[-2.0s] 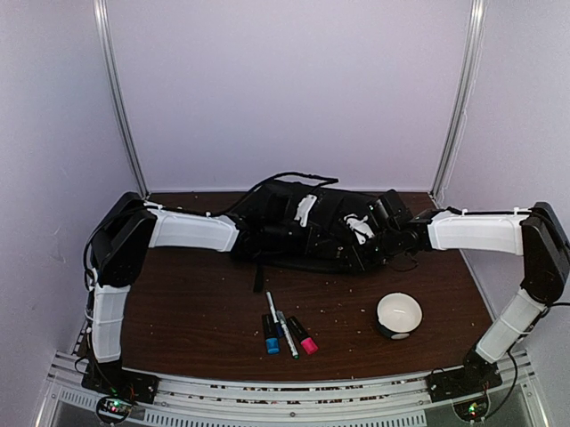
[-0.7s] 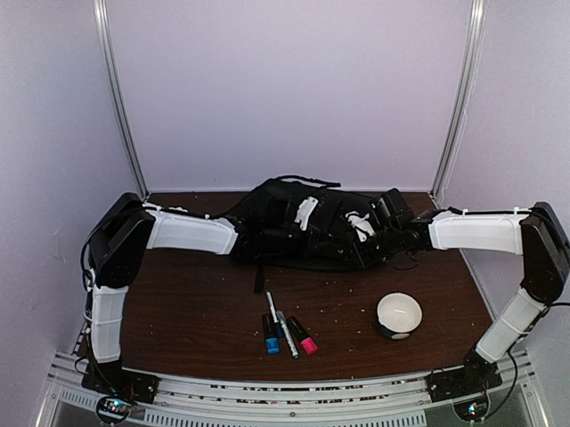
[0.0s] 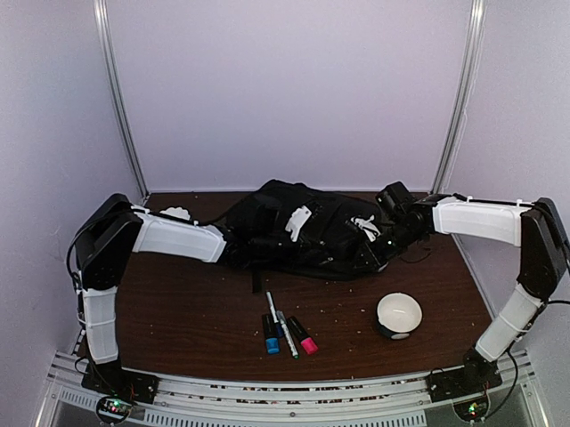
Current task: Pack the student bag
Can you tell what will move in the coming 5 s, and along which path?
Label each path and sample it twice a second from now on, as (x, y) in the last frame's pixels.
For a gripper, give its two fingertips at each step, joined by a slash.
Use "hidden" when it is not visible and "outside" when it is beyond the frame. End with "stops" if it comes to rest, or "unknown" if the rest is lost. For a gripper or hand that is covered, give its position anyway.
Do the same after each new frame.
robot's left gripper: (323, 250)/(323, 250) (324, 247)/(324, 247) (327, 240)/(327, 240) (328, 235)/(328, 235) (328, 236)/(328, 236) (323, 248)/(323, 248) (312, 250)/(319, 267) (339, 252)/(342, 270) (346, 257)/(346, 257) (338, 266)/(338, 266) (321, 271)/(321, 271)
robot's right gripper: (351, 269)/(351, 269) (341, 275)/(346, 271) (331, 263)/(341, 257) (331, 250)/(338, 247) (336, 251)/(337, 251) (336, 268)/(336, 268) (346, 271)/(346, 271) (349, 274)/(350, 274) (360, 274)/(360, 274) (383, 266)/(383, 266) (404, 259)/(404, 259)

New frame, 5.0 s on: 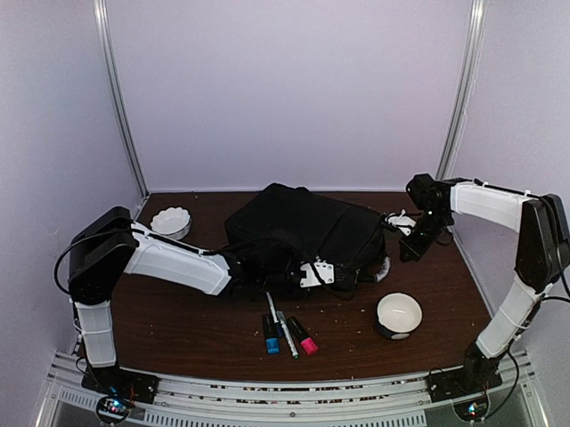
robot's left gripper: (321, 271)/(321, 271) (321, 270)/(321, 270) (321, 269)/(321, 269) (320, 269)/(320, 269) (315, 272)/(315, 272) (295, 271)/(297, 282) (327, 244)/(340, 274) (337, 265)/(345, 280) (332, 272)/(332, 272) (303, 277)/(303, 277) (277, 255)/(285, 276)
robot's right gripper: (402, 259)/(403, 259) (366, 281)/(370, 273) (355, 281)/(359, 276) (359, 276)/(359, 275) (377, 282)/(377, 281) (383, 272)/(383, 271) (370, 279)/(371, 279) (369, 280)/(369, 280) (376, 273)/(377, 273) (382, 266)/(383, 265) (372, 272)/(372, 272)

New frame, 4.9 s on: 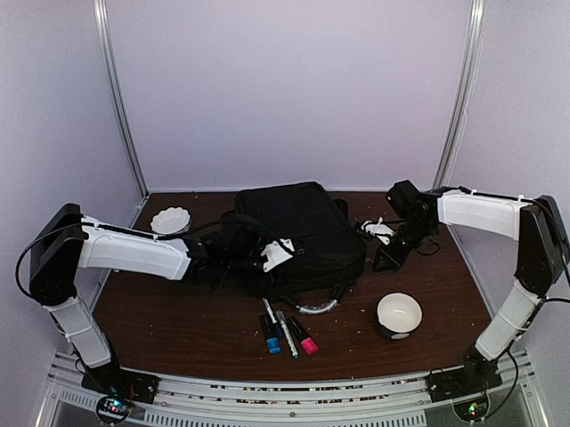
black backpack: (298, 242) (295, 243) (291, 245) (288, 246) (287, 246) (290, 245) (296, 244) stops
white marker with blue cap: (272, 316) (268, 317) (265, 319) stops
robot's left gripper: (278, 257)/(284, 275) (323, 256)/(330, 282) (329, 273)/(330, 279) (325, 273)/(325, 274) (321, 274)/(321, 274) (337, 263)/(337, 263) (343, 241)/(352, 263) (224, 191)/(246, 205) (122, 226)/(146, 228) (103, 251)/(123, 249) (101, 257)/(115, 255)
robot's right gripper: (375, 269)/(375, 269) (359, 283)/(359, 283) (358, 283)/(358, 283) (367, 271)/(368, 271) (362, 257)/(362, 257) (376, 230)/(384, 226) (380, 222)/(387, 217) (374, 222)/(380, 217) (374, 224)/(380, 218) stops

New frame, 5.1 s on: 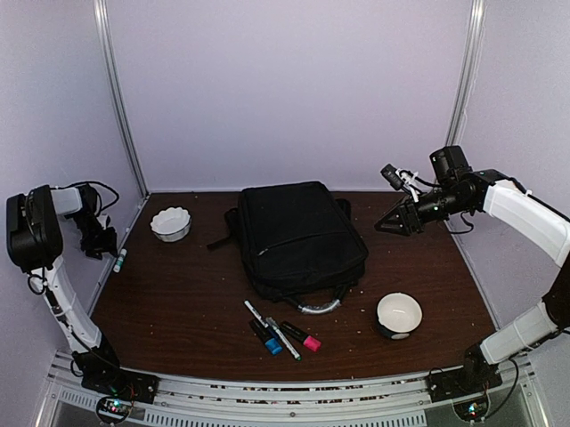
black backpack: (298, 243) (298, 243) (298, 243) (298, 243) (298, 243) (298, 243) (299, 243) (300, 242) (305, 241) (308, 243) (310, 244)
white and green glue stick: (119, 261) (119, 261) (122, 261) (128, 261) (151, 251) (197, 231) (223, 235) (245, 242) (273, 247) (298, 247) (308, 241)
robot's left gripper: (104, 258)/(118, 256) (112, 261)/(122, 259) (118, 261)/(127, 260) (125, 266)/(131, 266) (131, 262)/(136, 262) (194, 237)/(199, 237) (236, 252)/(240, 253) (246, 249)/(250, 250) (272, 256)/(275, 256) (303, 252)/(305, 249) (309, 249)/(311, 245)
robot's right gripper: (376, 227)/(381, 220) (376, 227)/(381, 220) (376, 227)/(381, 221) (377, 228)/(381, 221) (376, 229)/(381, 222) (359, 224)/(365, 214) (314, 236)/(318, 222) (314, 229)/(315, 224) (313, 218)/(313, 217) stops

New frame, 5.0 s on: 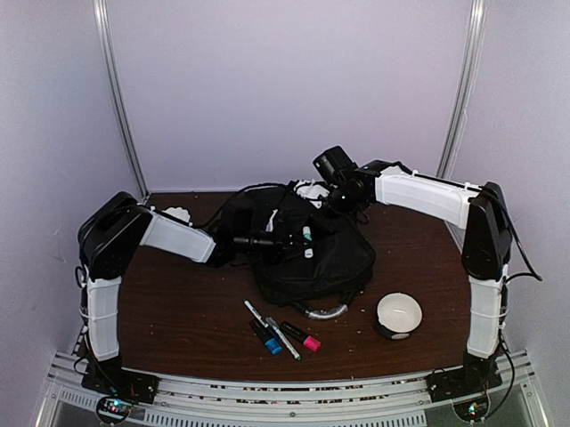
white and green glue stick: (307, 242) (307, 229) (297, 221) (289, 228) stops
black highlighter with blue cap: (265, 336) (265, 336) (265, 336) (265, 336) (265, 336) (265, 336) (265, 336) (263, 336) (243, 336) (237, 336) (236, 336)
robot's left gripper: (309, 250)/(311, 246) (309, 238)/(310, 234) (301, 225)/(310, 211) (287, 214)/(305, 192) (248, 196)/(278, 192) (240, 251)/(255, 253) (245, 318)/(265, 321) (252, 329)/(273, 334) (232, 327)/(253, 336) (221, 324)/(245, 334) (227, 342)/(244, 349)

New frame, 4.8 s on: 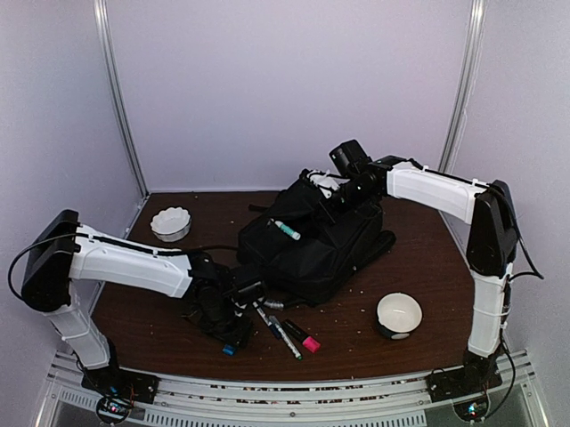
white and green glue stick: (288, 230) (288, 230) (287, 230) (287, 231) (288, 230) hidden (307, 212) (303, 217) (301, 220) (296, 222) (293, 223)
black highlighter with blue cap: (236, 336) (235, 335) (238, 281) (268, 257) (277, 245) (288, 229) (297, 215) (292, 220) (290, 223) (286, 225) (283, 226)
robot's left gripper: (225, 338)/(244, 346) (229, 342)/(237, 345) (236, 294)/(245, 298) (273, 256)/(280, 257) (273, 257)/(280, 256) (289, 240)/(296, 237) (304, 222)/(316, 209) (293, 209)/(305, 193) (272, 237)/(290, 236) (236, 299)/(255, 302) (249, 308)/(266, 307)
robot's right gripper: (315, 217)/(316, 217) (315, 217)/(316, 217) (315, 218)/(315, 217) (314, 218)/(314, 218) (313, 219)/(313, 219) (313, 219)/(313, 219) (319, 209)/(320, 208) (317, 215)/(317, 214) (315, 219)/(315, 218) (310, 228)/(310, 228) (306, 229)/(306, 229)

